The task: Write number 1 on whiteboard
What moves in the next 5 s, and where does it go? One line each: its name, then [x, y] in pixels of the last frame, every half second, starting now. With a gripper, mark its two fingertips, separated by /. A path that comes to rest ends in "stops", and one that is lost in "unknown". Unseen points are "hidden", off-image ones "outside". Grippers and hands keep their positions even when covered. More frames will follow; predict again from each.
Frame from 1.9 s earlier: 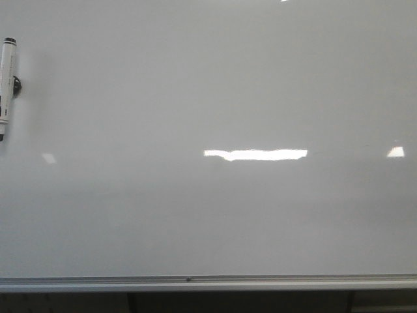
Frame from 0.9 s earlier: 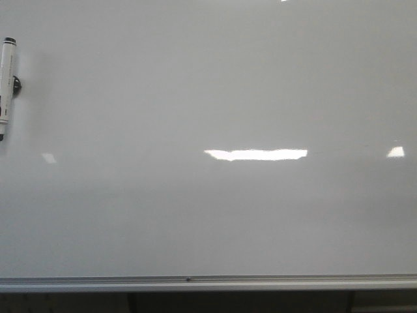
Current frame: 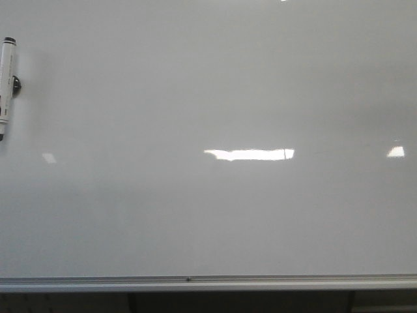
white marker with black tip and magnet: [6, 89] [6, 89] [6, 89] [6, 89] [6, 89] [6, 89] [6, 89] [6, 89] [4, 89] [32, 74] [78, 51]
robot's left gripper: outside outside outside outside outside outside outside/[19, 92] outside/[23, 105] [1, 109]/[17, 110] outside [8, 66]/[12, 69]

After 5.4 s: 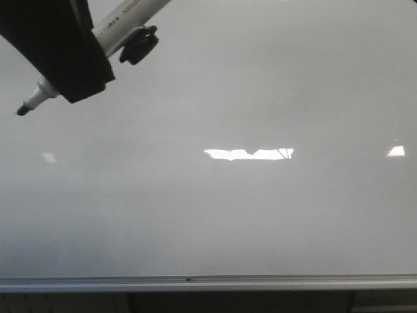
white marker with black tip and magnet: [113, 34] [123, 32] [133, 30] [142, 29] [139, 30] [291, 18] [412, 1] [411, 2] [410, 9] [408, 46] [407, 82]
robot's left gripper: [88, 78]/[85, 82] [102, 84]/[98, 89] [106, 82]/[102, 87] [114, 77]/[110, 82] [116, 74]/[109, 85] outside outside stops

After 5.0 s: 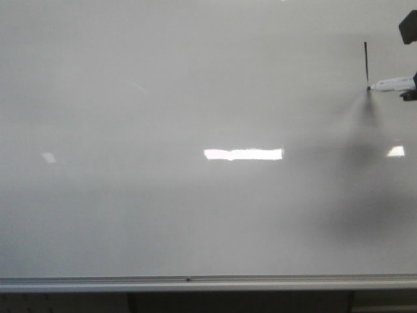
white marker with black tip and magnet: [407, 83] [397, 43] [365, 0] hidden hidden hidden [228, 0] hidden hidden hidden [8, 38]
robot's left gripper: outside outside outside outside outside outside outside outside outside outside outside/[7, 52]

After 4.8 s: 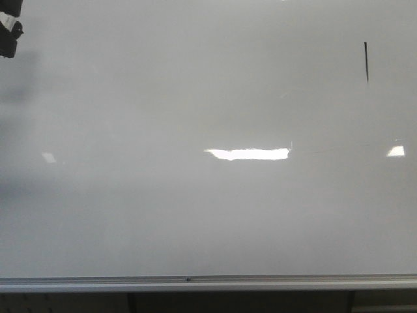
white marker with black tip and magnet: [5, 27] [11, 51] [13, 66] [15, 81] [18, 96] stops
robot's left gripper: outside/[5, 44] [4, 67]/[13, 65] [0, 84]/[27, 81] outside/[22, 67] outside stops

